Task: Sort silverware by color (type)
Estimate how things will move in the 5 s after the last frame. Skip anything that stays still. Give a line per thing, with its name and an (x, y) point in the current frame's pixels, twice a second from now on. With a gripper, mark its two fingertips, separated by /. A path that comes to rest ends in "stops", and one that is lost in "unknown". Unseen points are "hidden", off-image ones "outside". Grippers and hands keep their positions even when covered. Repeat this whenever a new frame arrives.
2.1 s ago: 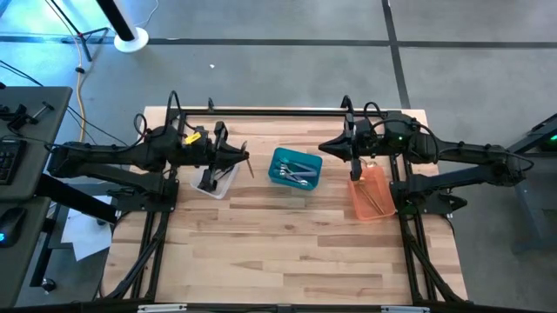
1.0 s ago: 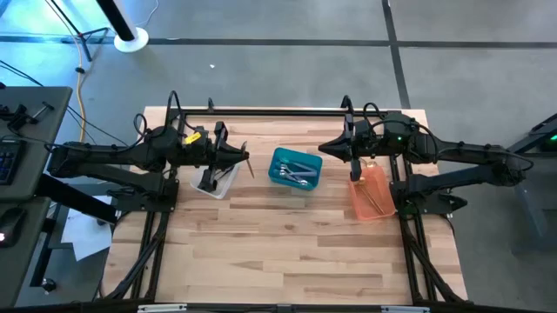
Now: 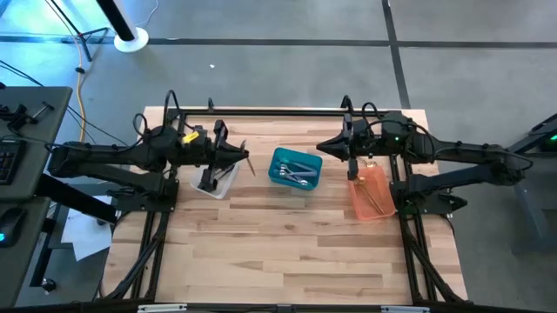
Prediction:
gold spoon: (248, 157) (273, 146) (286, 148) (286, 146) (286, 144) (290, 143) (304, 143) (332, 145) (338, 143) (346, 150) (357, 163)
robot's left gripper: (249, 154)/(249, 154) (274, 142)/(274, 142) (289, 143)/(289, 143) (289, 141)/(289, 141) (289, 141)/(289, 141) (288, 140)/(288, 146) (260, 138)/(260, 147) (241, 137)/(241, 144) (242, 143)/(242, 143) stops
robot's right gripper: (317, 146)/(317, 146) (294, 151)/(295, 144) (282, 154)/(284, 143) (282, 152)/(282, 147) (281, 151)/(281, 150) (281, 150)/(281, 149) (300, 151)/(300, 151) (329, 151)/(329, 151) (337, 150)/(337, 149) (337, 149)/(337, 149) (372, 173)/(373, 173)

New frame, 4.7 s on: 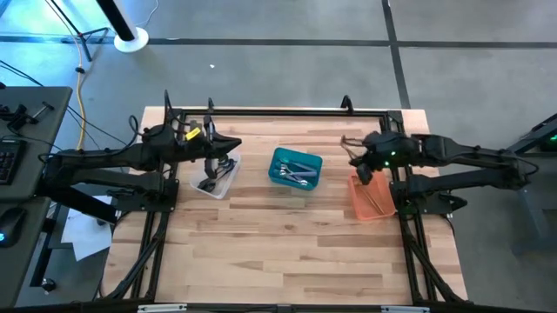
gold spoon: (351, 154) (361, 169) (369, 182) (370, 191) (368, 194) stops
robot's right gripper: (350, 161)/(350, 160) (375, 174)/(375, 174) (370, 189)/(370, 189) (370, 194)/(370, 194) (372, 196)/(372, 196) (371, 197)/(373, 196) (369, 196)/(374, 193) (368, 197)/(376, 192) (367, 194)/(375, 190) (339, 159)/(344, 154) (309, 160)/(309, 151)

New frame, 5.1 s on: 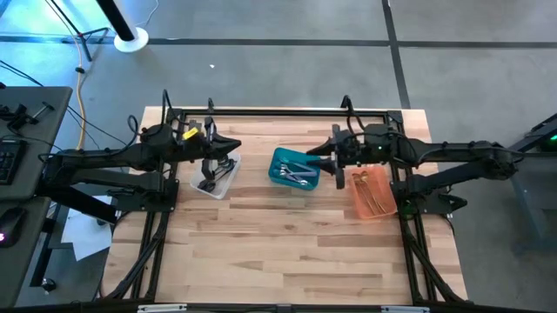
robot's right gripper: (307, 161)/(307, 153) (305, 156)/(305, 155) (305, 155)/(305, 155) (305, 155)/(305, 155) (305, 155)/(305, 155) (305, 150)/(306, 141) (305, 152)/(307, 139) (331, 129)/(342, 122) (355, 154)/(365, 148) (363, 152)/(374, 149) (361, 153)/(372, 150)

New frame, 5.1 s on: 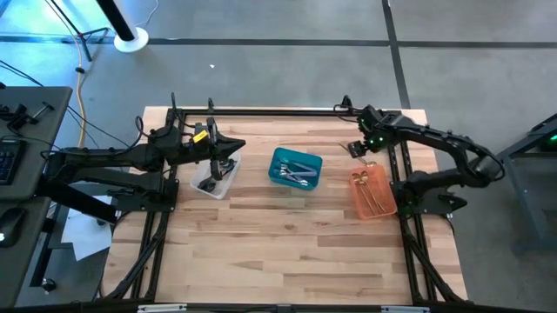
gold spoon: (358, 156) (358, 156) (359, 155) (358, 152) (356, 148) (347, 134) (339, 120) (329, 113) (316, 133) (299, 148) (292, 150)
robot's left gripper: (246, 142)/(246, 142) (246, 142)/(246, 142) (246, 142)/(246, 142) (246, 142)/(246, 142) (246, 142)/(246, 142) (246, 142)/(246, 142) (246, 142)/(246, 142) (245, 139)/(245, 139) (250, 142)/(250, 142) (268, 149)/(268, 149) (267, 149)/(267, 149)
robot's right gripper: (358, 152)/(369, 149) (355, 159)/(366, 156) (360, 159)/(363, 158) (361, 158)/(361, 158) (361, 156)/(361, 156) (360, 144)/(360, 144) (347, 126)/(347, 126) (326, 112)/(326, 112) (315, 135)/(315, 135) (295, 149)/(295, 149) (291, 151)/(291, 151)

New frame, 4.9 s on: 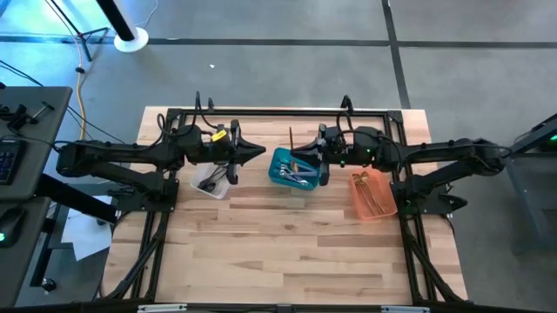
gold spoon: (292, 150) (292, 150) (332, 163) (369, 175) (385, 185) (383, 189) (378, 191) (376, 192) stops
robot's right gripper: (291, 151)/(291, 151) (291, 152)/(291, 152) (327, 162)/(327, 162) (369, 174)/(369, 174) (381, 178)/(381, 178) (378, 185)/(378, 185) (378, 186)/(378, 186) (376, 192)/(376, 192) (373, 194)/(373, 194) stops

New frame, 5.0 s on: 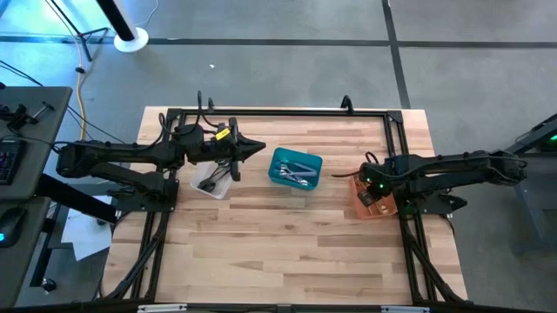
robot's left gripper: (266, 145)/(266, 145) (266, 145)/(266, 145) (266, 145)/(266, 145) (265, 143)/(265, 143) (265, 143)/(265, 143) (255, 138)/(255, 138) (255, 147)/(255, 147) (255, 148)/(255, 148) (255, 148)/(255, 148) (252, 148)/(252, 148) (236, 149)/(236, 149)
robot's right gripper: (372, 196)/(374, 195) (368, 196)/(375, 192) (366, 196)/(374, 191) (359, 178)/(367, 175) (334, 140)/(337, 132) (313, 150)/(313, 138) (307, 145)/(307, 145) (308, 144)/(308, 144) (308, 147)/(308, 147) stops

